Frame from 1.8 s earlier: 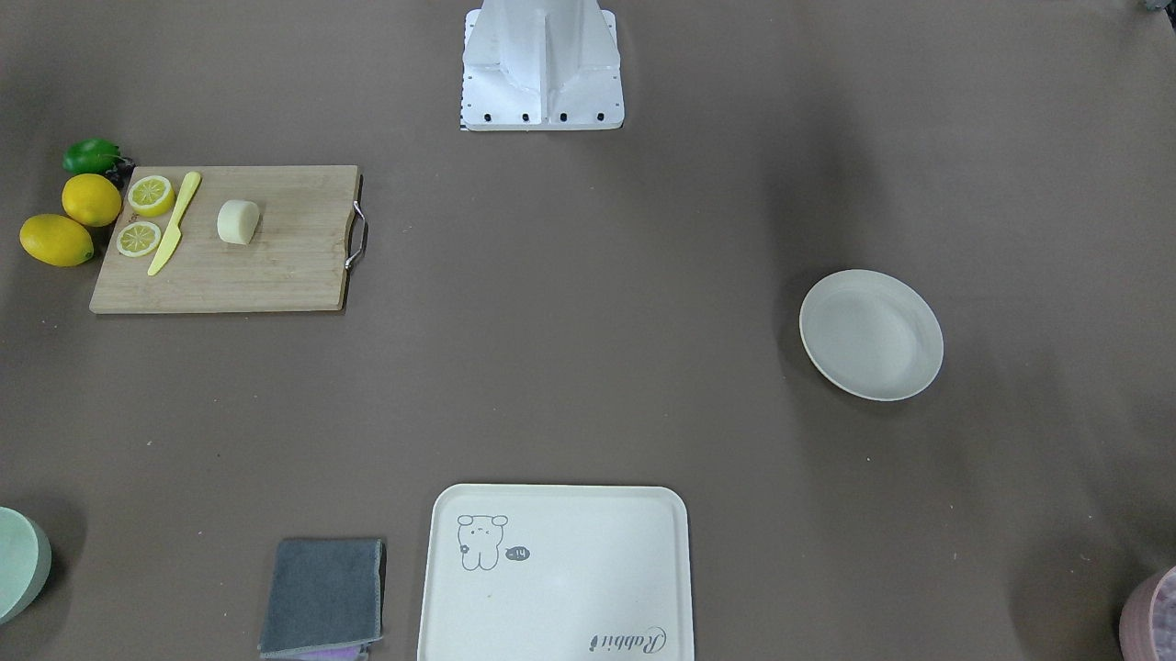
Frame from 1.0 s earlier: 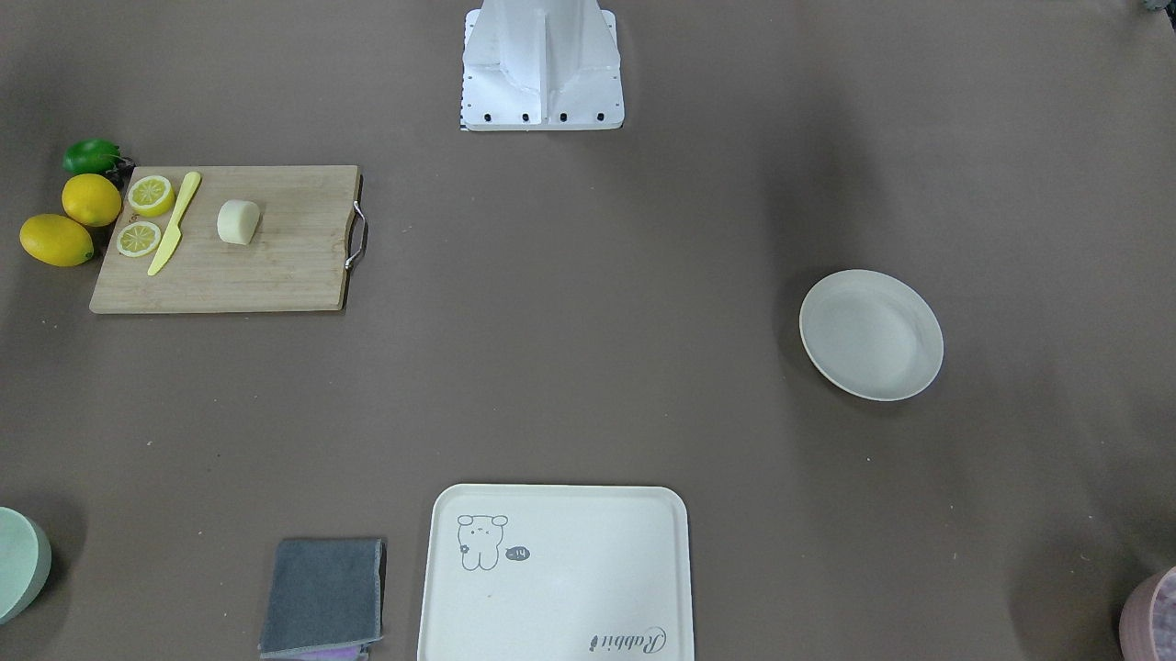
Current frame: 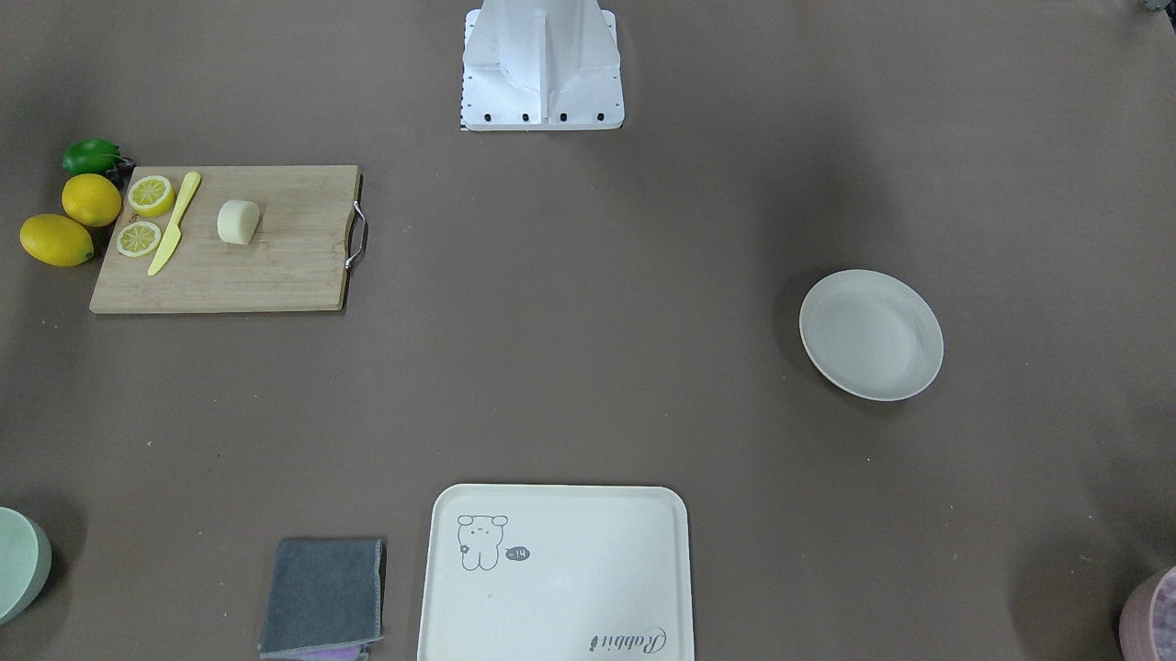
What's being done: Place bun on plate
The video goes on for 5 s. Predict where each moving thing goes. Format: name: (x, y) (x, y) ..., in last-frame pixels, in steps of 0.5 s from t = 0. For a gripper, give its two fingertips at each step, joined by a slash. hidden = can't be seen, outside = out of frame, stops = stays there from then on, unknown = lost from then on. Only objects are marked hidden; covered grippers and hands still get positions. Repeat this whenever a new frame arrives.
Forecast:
round cream plate: (871, 334) (871, 334) (871, 334) (871, 334) (871, 334) (871, 334) (871, 334) (788, 336) (704, 337) (632, 334) (595, 320)
robot's left gripper: outside outside outside/(1134, 269) (1059, 328)/(1001, 315) (984, 348)/(935, 334) (953, 345)/(923, 336) (934, 339)/(919, 334) (911, 337)/(910, 337) (812, 347)/(811, 346) (684, 329)/(683, 329) (628, 307)/(626, 307)
robot's right gripper: outside outside outside (42, 253)/outside (102, 264)/(29, 265) stops

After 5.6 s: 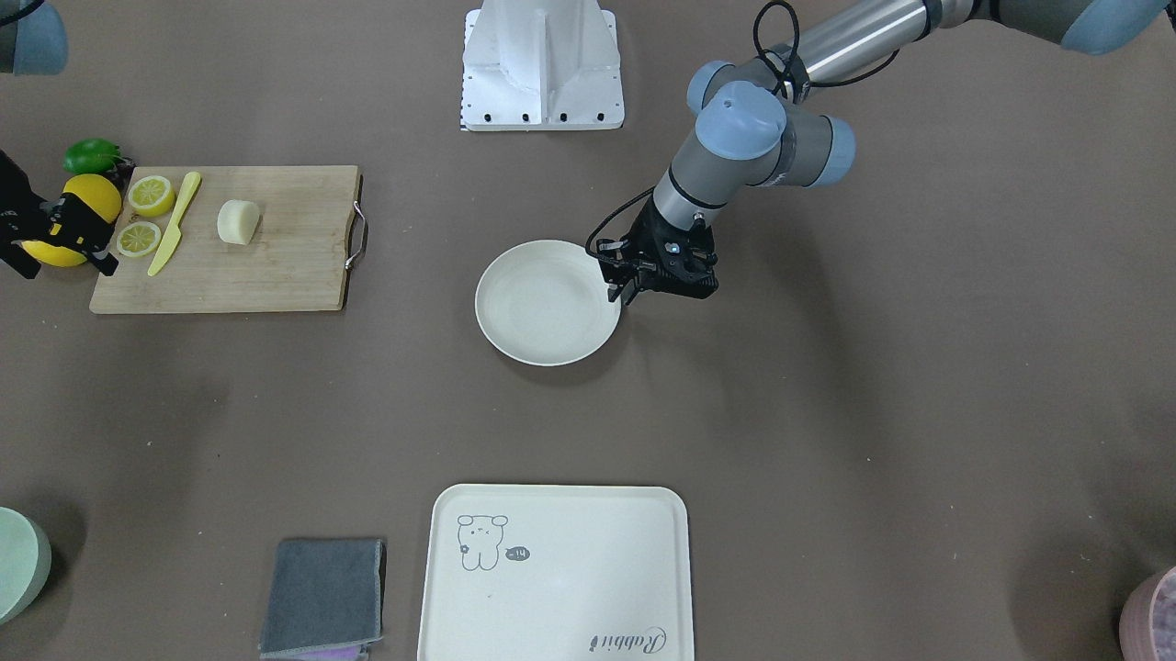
white steamed bun: (237, 222) (237, 222) (237, 222) (237, 222) (237, 222) (237, 222) (260, 228) (288, 234) (324, 242) (455, 266) (491, 279)
robot's left gripper: (619, 297)/(613, 296) (694, 305)/(638, 296) (937, 331)/(861, 319) (1134, 331)/(1056, 326) (1173, 330)/(1096, 329) (1174, 328)/(1099, 326) (1174, 328)/(1099, 325) (1174, 328)/(1099, 326) (1174, 325)/(1100, 323) (1174, 322)/(1101, 321) (1173, 308)/(1103, 309)
robot's right gripper: (115, 264)/(43, 266) (176, 255)/(109, 256) (240, 227)/(177, 224) (261, 213)/(198, 212) (259, 214)/(199, 212) (266, 222)/(214, 219) (269, 230)/(227, 228) (257, 228)/(249, 227) (335, 244)/(329, 244) (464, 268)/(458, 268) (546, 298)/(527, 296)

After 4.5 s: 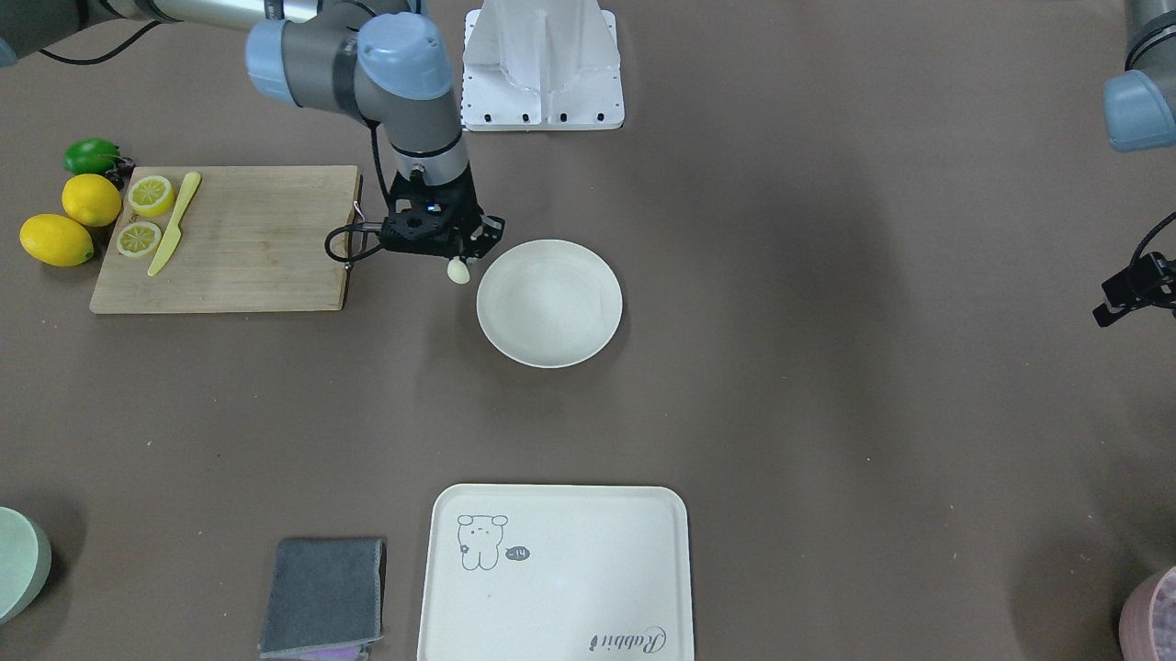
white steamed bun: (458, 266) (492, 280) (526, 293) (551, 308) (577, 323) (586, 329) stops
robot's left gripper: (1174, 322)/(1101, 320) (1173, 307)/(1103, 309) outside/(1154, 282) outside outside outside outside outside outside stops
robot's right gripper: (466, 269)/(460, 269) (547, 299)/(527, 297) (575, 303)/(516, 297) (572, 306)/(506, 301) (537, 320)/(467, 314) (327, 337)/(246, 336) outside outside outside outside outside

